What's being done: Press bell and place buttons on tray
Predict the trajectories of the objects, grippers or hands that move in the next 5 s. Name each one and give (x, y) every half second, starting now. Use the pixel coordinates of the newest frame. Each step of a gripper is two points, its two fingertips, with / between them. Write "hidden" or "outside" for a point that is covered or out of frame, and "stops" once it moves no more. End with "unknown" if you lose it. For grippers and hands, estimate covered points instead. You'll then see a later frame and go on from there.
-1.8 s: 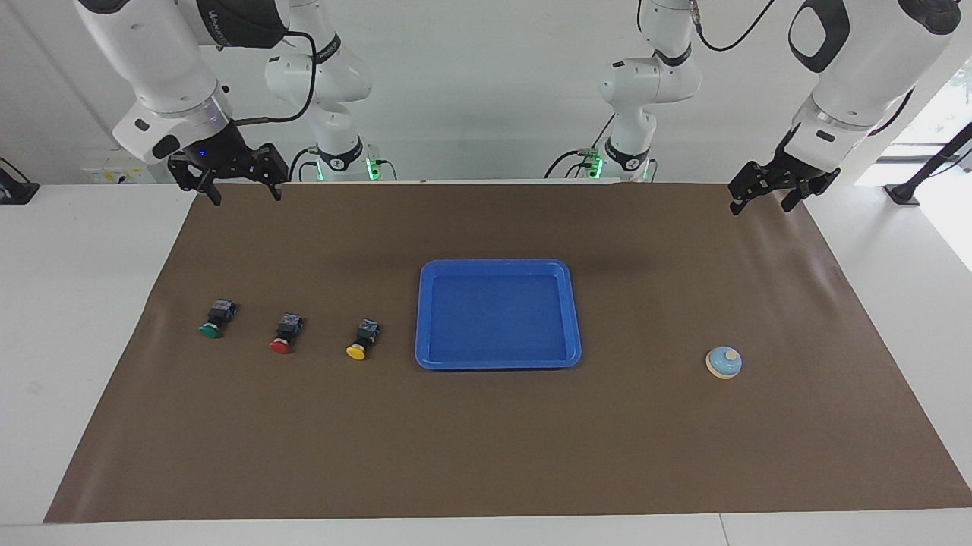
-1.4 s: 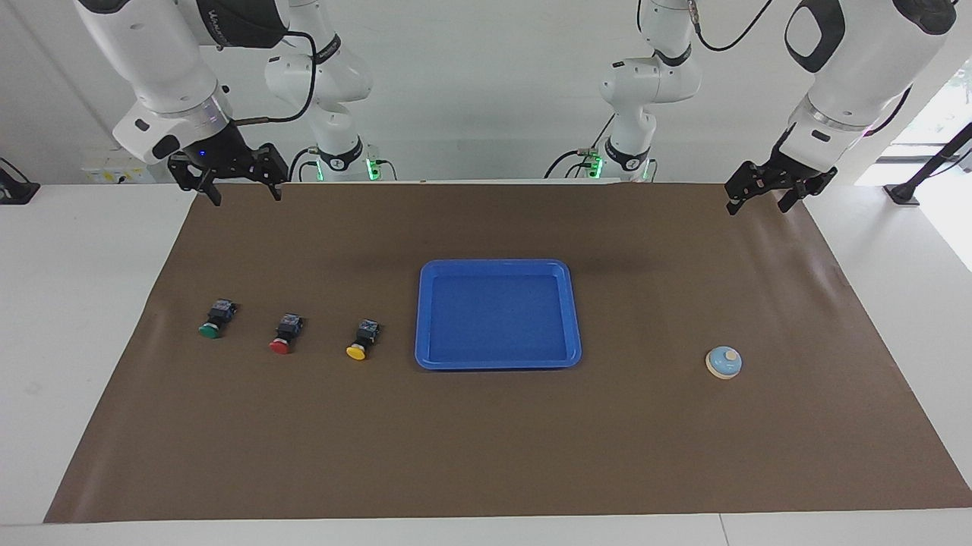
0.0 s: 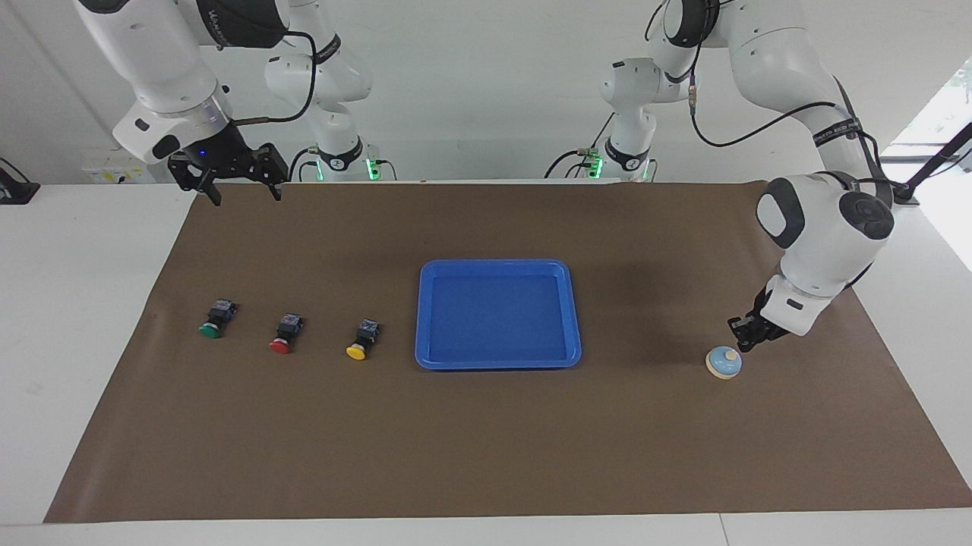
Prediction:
yellow push button: (363, 338) (363, 338) (363, 338) (363, 338) (363, 338) (363, 338) (363, 338) (363, 338) (363, 338) (369, 332) (399, 313)
robot's left gripper: (749, 348)/(749, 348) (749, 356)/(750, 355) (739, 359)/(739, 359) (739, 358)/(739, 358) (753, 299)/(775, 296) (758, 231)/(807, 225) (750, 218)/(798, 213) (742, 214)/(791, 209) stops
robot's right gripper: (219, 200)/(275, 196) (219, 200)/(275, 196) (219, 200)/(275, 196) (219, 200)/(275, 196) (205, 192)/(261, 190) (219, 214)/(274, 213) (320, 294)/(366, 298) (344, 324)/(385, 328) (353, 334)/(382, 337) (357, 333)/(375, 336) (404, 300)/(424, 302)

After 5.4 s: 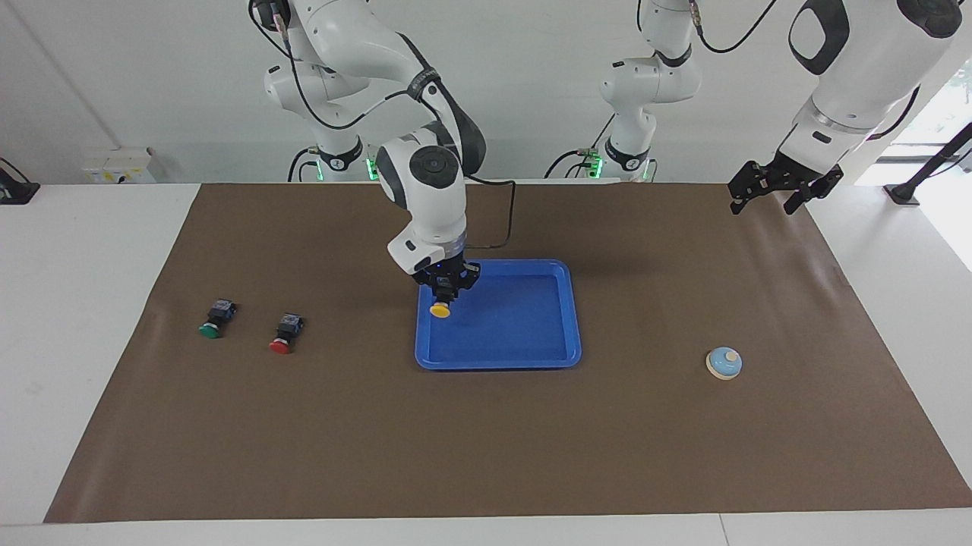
red push button: (286, 334) (286, 334) (286, 334) (286, 334) (286, 334) (286, 334) (286, 333) (303, 326) (378, 304) (448, 302) (493, 308)
robot's right gripper: (437, 294)/(455, 296) (441, 303)/(458, 305) (432, 300)/(465, 304) (368, 284)/(411, 295) (260, 304)/(303, 314) (258, 321)/(297, 330) (273, 328)/(304, 335) (282, 325)/(299, 328) (367, 300)/(387, 302) (473, 282)/(492, 284) (485, 307)/(501, 309)

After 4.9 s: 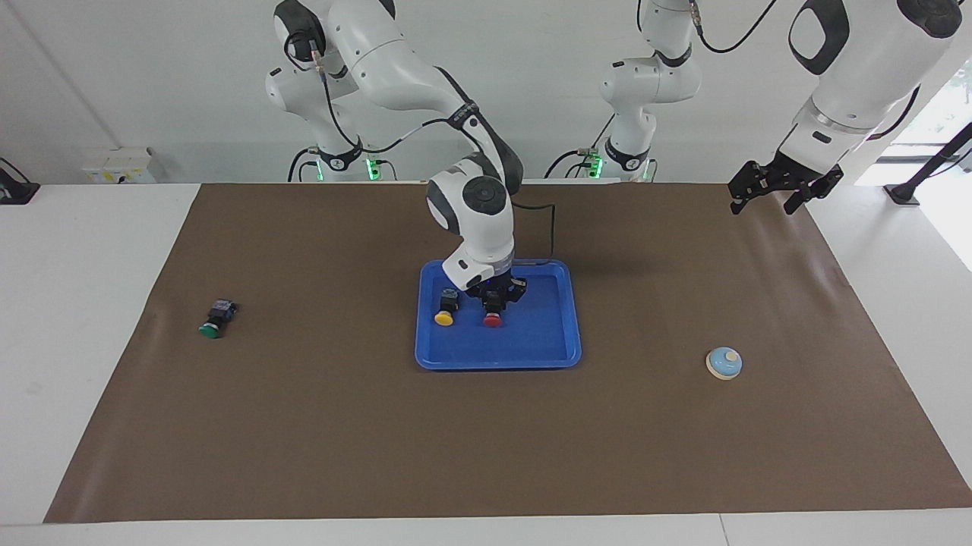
green push button: (217, 318) (217, 318) (217, 318) (217, 318) (217, 318) (217, 318) (217, 318) (252, 313) (340, 301) (437, 288) (516, 283)
robot's right gripper: (486, 305)/(503, 307) (482, 305)/(500, 308) (457, 293)/(496, 304) (311, 294)/(354, 308) (199, 316)/(243, 324) (189, 318)/(229, 325) (200, 317)/(237, 322) (208, 319)/(228, 320) (270, 311)/(291, 314) (445, 273)/(465, 276) (513, 287)/(531, 289)

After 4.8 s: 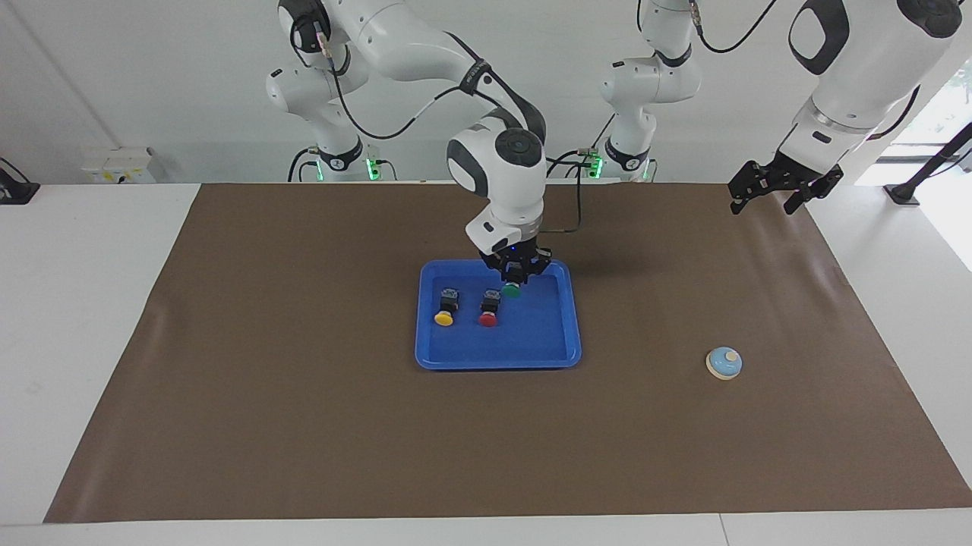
green push button: (513, 278) (522, 295) stops
robot's right gripper: (503, 278)/(522, 280) (514, 296)/(532, 298) (515, 293)/(537, 295) (488, 284)/(527, 296) (386, 269)/(431, 281) (285, 259)/(336, 260) (226, 214)/(281, 212) stops

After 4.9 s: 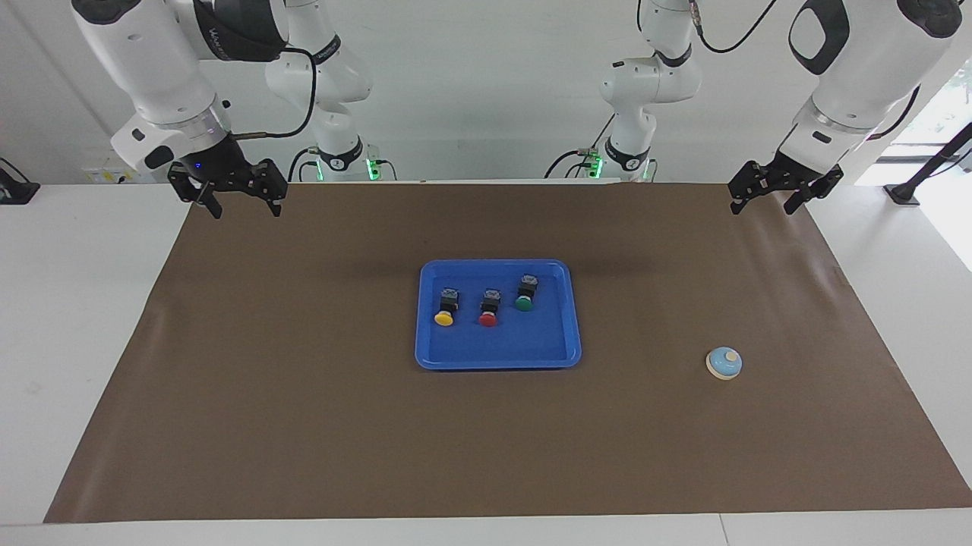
robot's left gripper: (739, 209)/(790, 208) (739, 209)/(790, 208) (739, 209)/(790, 208) (738, 207)/(787, 206) (744, 251)/(763, 249) (741, 340)/(741, 340) (749, 355)/(750, 355) (741, 359)/(741, 359) (744, 353)/(744, 353) (776, 269)/(796, 265) (763, 222)/(811, 215)

